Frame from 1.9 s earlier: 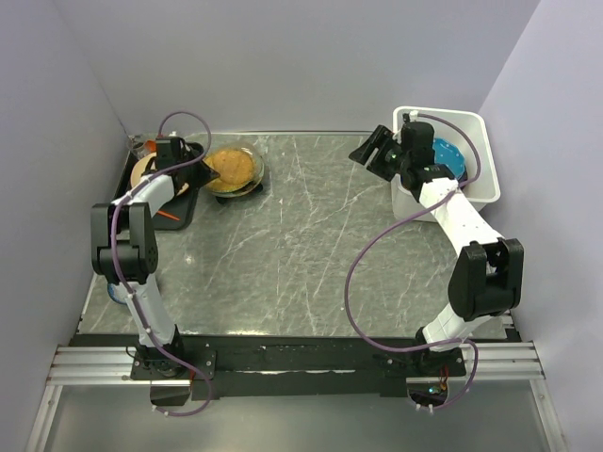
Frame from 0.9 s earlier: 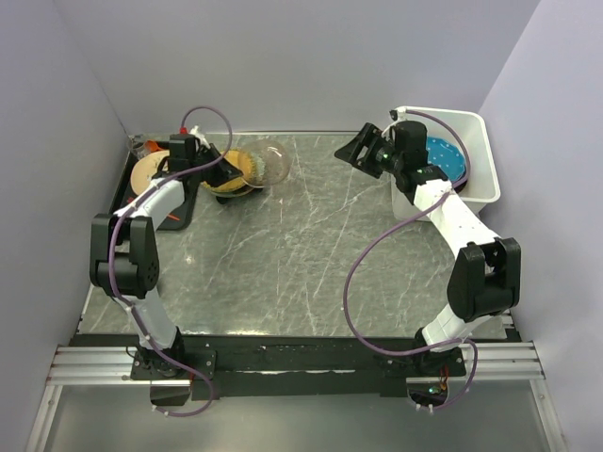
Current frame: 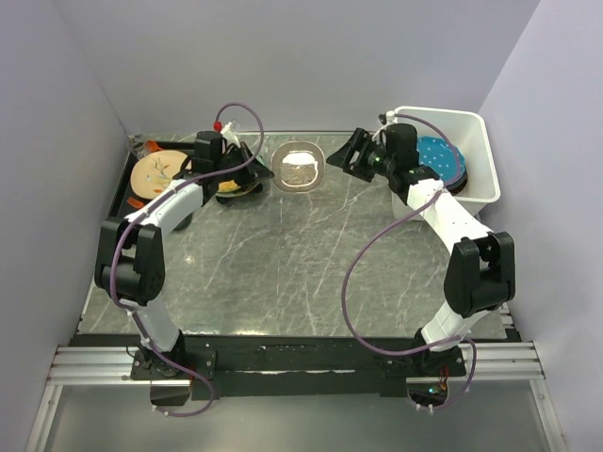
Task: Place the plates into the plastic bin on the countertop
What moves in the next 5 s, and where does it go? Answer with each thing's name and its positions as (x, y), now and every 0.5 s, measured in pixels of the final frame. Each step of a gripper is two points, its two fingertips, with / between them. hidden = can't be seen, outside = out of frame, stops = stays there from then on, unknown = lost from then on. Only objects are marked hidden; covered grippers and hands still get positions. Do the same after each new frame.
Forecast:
clear glass plate: (298, 167) (305, 167) (309, 167) (310, 167) (312, 170) (314, 172) (334, 153) (360, 142) (388, 136) (403, 138) (415, 139)
robot's left gripper: (273, 174)/(273, 174) (281, 173)/(281, 173) (284, 174)/(284, 174) (277, 177)/(291, 171) (270, 171)/(291, 165) stops
robot's right gripper: (328, 160)/(343, 169) (323, 168)/(334, 175) (327, 171)/(328, 172) (327, 172)/(328, 172) (330, 175)/(330, 175) (333, 176)/(333, 177) (353, 159)/(353, 159) (379, 150)/(379, 150) (404, 146)/(404, 146) (419, 147)/(419, 148) (434, 151)/(434, 152)

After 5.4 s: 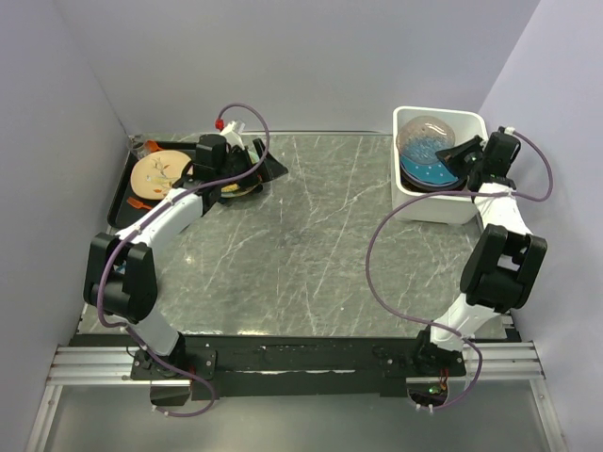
clear glass plate: (425, 140) (427, 149) (429, 158) stops
robot's left gripper: (265, 177)/(287, 170) (264, 181)/(286, 174) (264, 183)/(286, 176) (264, 183)/(286, 176) (264, 183)/(286, 176) (263, 185)/(285, 178) (260, 187)/(283, 180) (242, 189)/(264, 178) (221, 197)/(242, 182) (206, 201)/(224, 183) (208, 202)/(223, 186)
robot's right gripper: (439, 154)/(439, 154) (439, 162)/(439, 162) (437, 169)/(438, 171) (439, 165)/(444, 177) (445, 151)/(453, 169) (438, 141)/(447, 159) (393, 135)/(407, 150) (353, 143)/(370, 155) (346, 150)/(363, 161) stops

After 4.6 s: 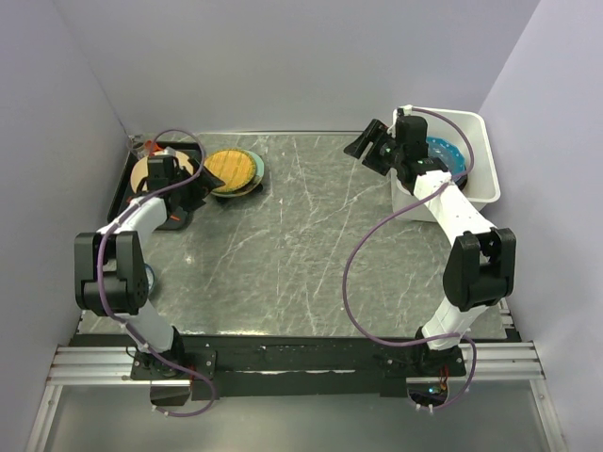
robot's left gripper: (205, 202)/(223, 183) (209, 199)/(222, 185) (215, 190)/(217, 187) (213, 196)/(215, 193) (211, 201)/(213, 198) (210, 200)/(212, 198) (210, 200)/(212, 198) (210, 200)/(212, 198) (210, 200)/(212, 198) (209, 200)/(211, 198) (205, 205)/(215, 192)
robot's right gripper: (346, 150)/(363, 161) (346, 152)/(363, 163) (346, 153)/(363, 164) (345, 158)/(362, 169) (310, 167)/(328, 175) (267, 175)/(281, 182) (252, 172)/(263, 177) (250, 177)/(260, 183) (249, 183)/(257, 188) (248, 183)/(251, 185) (250, 185)/(250, 185)

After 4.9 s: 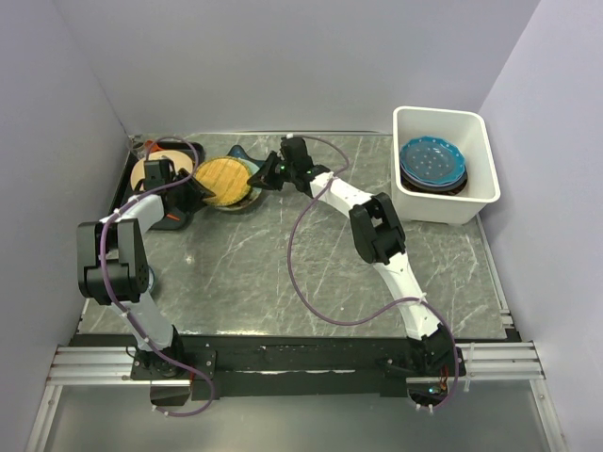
yellow woven plate: (223, 181) (227, 183) (231, 182) (235, 176) (244, 171) (263, 162) (285, 152) (313, 145) (352, 138) (385, 134) (404, 136)
robot's left gripper: (206, 204)/(214, 194) (201, 202)/(216, 183) (195, 194)/(213, 173) (191, 191)/(210, 171) (191, 191)/(209, 171) (190, 190)/(209, 170) (193, 193)/(211, 173) (197, 198)/(215, 178) (204, 200)/(221, 180) (211, 204)/(228, 185) (213, 205)/(230, 186)
robot's right gripper: (249, 184)/(249, 185) (253, 183)/(254, 184) (258, 181)/(258, 181) (258, 174)/(259, 174) (268, 159)/(269, 160) (291, 158)/(291, 158) (309, 144)/(310, 144) (340, 138)/(341, 139) (376, 136)/(376, 137) (413, 135)/(413, 135) (429, 138)/(430, 139)

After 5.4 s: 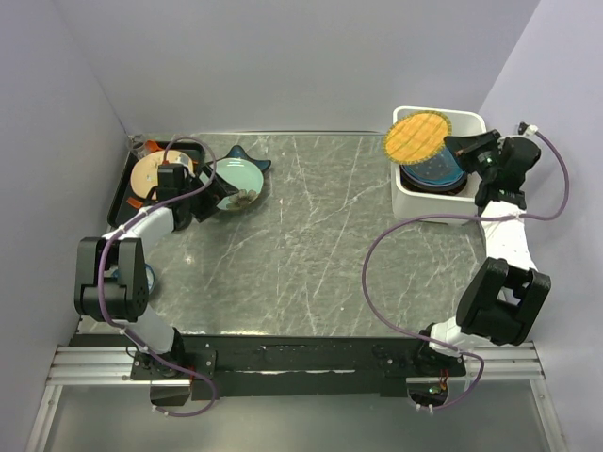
yellow woven plate: (417, 137) (430, 144) (440, 154) (435, 158) (431, 159) stops
robot's left gripper: (219, 208)/(236, 190) (220, 209)/(238, 191) (220, 209)/(238, 190) (220, 209)/(238, 191) (220, 209)/(238, 191) (220, 209)/(238, 191) (219, 209)/(237, 191) (216, 208)/(235, 190) (211, 211)/(231, 192) (206, 217)/(225, 197) (209, 217)/(222, 200)
robot's right gripper: (447, 139)/(447, 139) (461, 150)/(461, 150) (469, 156)/(470, 157) (463, 165)/(464, 165) (457, 166)/(457, 168) (458, 158)/(462, 174) (462, 137)/(469, 154) (435, 130)/(445, 147) (400, 132)/(412, 147) (380, 138)/(392, 153) (365, 144)/(378, 157)

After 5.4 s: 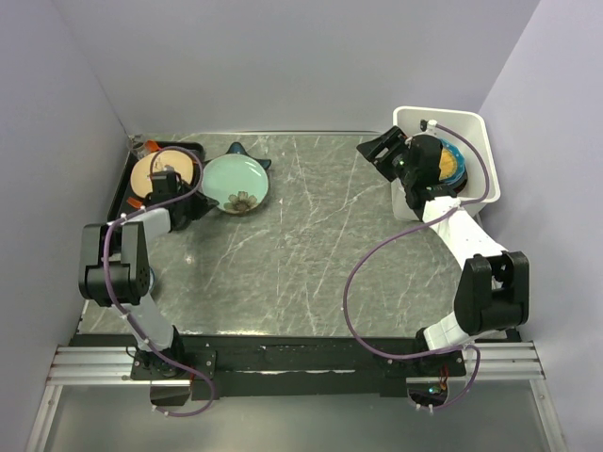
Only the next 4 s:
green flower plate: (235, 184) (236, 181) (234, 184) (241, 184) (251, 180) (267, 178) (282, 179) (293, 179) (294, 176)
robot's left gripper: (216, 203)/(216, 203) (216, 197)/(216, 197) (213, 197)/(214, 197) (218, 195)/(218, 195) (226, 189)/(226, 189) (242, 190)/(242, 190) (257, 186)/(257, 186) (266, 187)/(266, 187) (266, 185)/(266, 185)
robot's right gripper: (359, 147)/(372, 160) (356, 147)/(370, 160) (353, 149)/(366, 162) (348, 151)/(361, 164) (340, 156)/(354, 168) (324, 163)/(338, 174) (315, 170)/(329, 181) (315, 171)/(324, 178) (319, 173)/(319, 173)

